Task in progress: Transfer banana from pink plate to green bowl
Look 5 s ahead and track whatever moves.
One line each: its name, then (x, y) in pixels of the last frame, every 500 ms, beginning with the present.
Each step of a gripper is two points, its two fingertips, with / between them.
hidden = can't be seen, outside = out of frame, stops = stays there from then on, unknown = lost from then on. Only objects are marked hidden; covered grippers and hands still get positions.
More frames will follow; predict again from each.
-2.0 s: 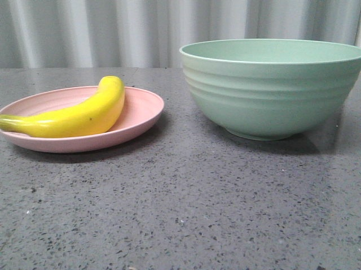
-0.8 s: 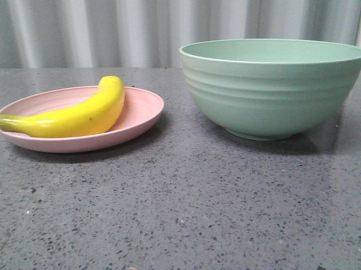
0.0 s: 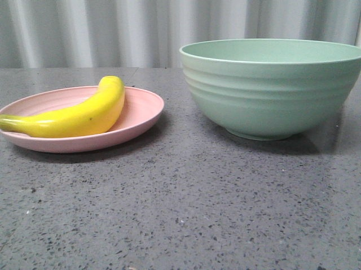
yellow banana: (77, 114) (77, 114) (77, 114) (77, 114) (77, 114) (77, 114) (77, 114) (77, 114) (78, 113) (93, 70) (170, 47)
left black gripper: outside outside outside outside outside outside outside (115, 129)/(86, 113) (112, 128)/(89, 113) (131, 86)/(108, 72) (220, 69)/(187, 51)

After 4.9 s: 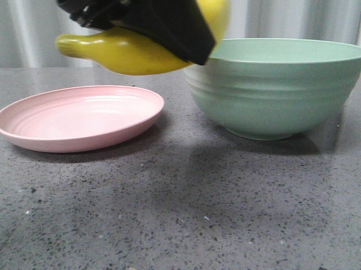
yellow banana: (158, 42) (218, 69) (230, 60) (228, 56) (226, 40) (239, 11) (269, 59) (271, 76) stops
left black gripper: (204, 62)/(174, 46) (285, 99)/(240, 74) (297, 89)/(250, 65) (306, 60)/(247, 41) (313, 8)/(231, 12) outside outside outside outside outside outside
right black gripper: outside (353, 22)/(360, 37) (274, 35)/(315, 52) (268, 27)/(312, 43) (257, 12)/(313, 34) outside (271, 13)/(314, 21) (266, 30)/(305, 44) (276, 0)/(318, 11) outside outside

